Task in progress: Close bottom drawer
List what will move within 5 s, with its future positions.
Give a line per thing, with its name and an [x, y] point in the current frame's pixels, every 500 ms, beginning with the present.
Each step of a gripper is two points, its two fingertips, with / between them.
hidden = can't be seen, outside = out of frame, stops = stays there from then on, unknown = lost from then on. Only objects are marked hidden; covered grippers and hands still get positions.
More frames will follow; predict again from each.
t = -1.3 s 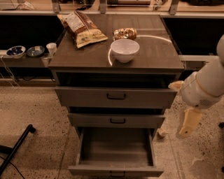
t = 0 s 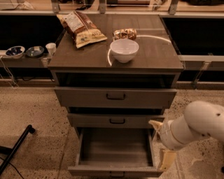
robot gripper: [149, 122]/[160, 171] [145, 122]/[156, 169] [135, 134]/[150, 178] [125, 149]/[140, 178] [121, 153]/[135, 178] [116, 153]/[129, 178] [106, 158]/[120, 178] [106, 161]/[116, 178] [110, 158]/[114, 178] [114, 156]/[116, 178] [116, 156]/[116, 178]

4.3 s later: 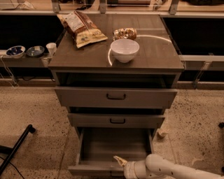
grey drawer with black handle: [116, 153] [116, 153] [116, 153] [116, 153] [116, 153] [116, 153] [116, 152] [116, 146] [116, 144] stops
robot gripper: [114, 157]/[116, 178] [115, 156]/[116, 178] [117, 157]/[117, 178] [119, 157]/[118, 178] [122, 158]/[121, 178] [121, 153]/[119, 177] [117, 147]/[117, 172] [117, 142]/[115, 162] [117, 145]/[115, 163] [117, 151]/[116, 169] [118, 157]/[117, 171]

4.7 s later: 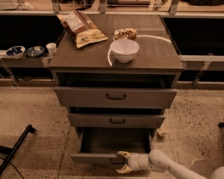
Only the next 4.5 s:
grey drawer with black handle: [116, 144] [116, 144] [116, 144] [116, 144] [116, 144] [116, 141] [116, 138] [116, 135] [116, 132] [116, 130]
robot gripper: [117, 153]/[117, 171] [118, 159]/[118, 171] [119, 165]/[119, 171] [119, 168]/[119, 170] [117, 166]/[118, 168] [116, 162]/[116, 164] [114, 156]/[115, 158] [113, 151]/[113, 153] [112, 147]/[112, 149] [111, 144]/[112, 145]

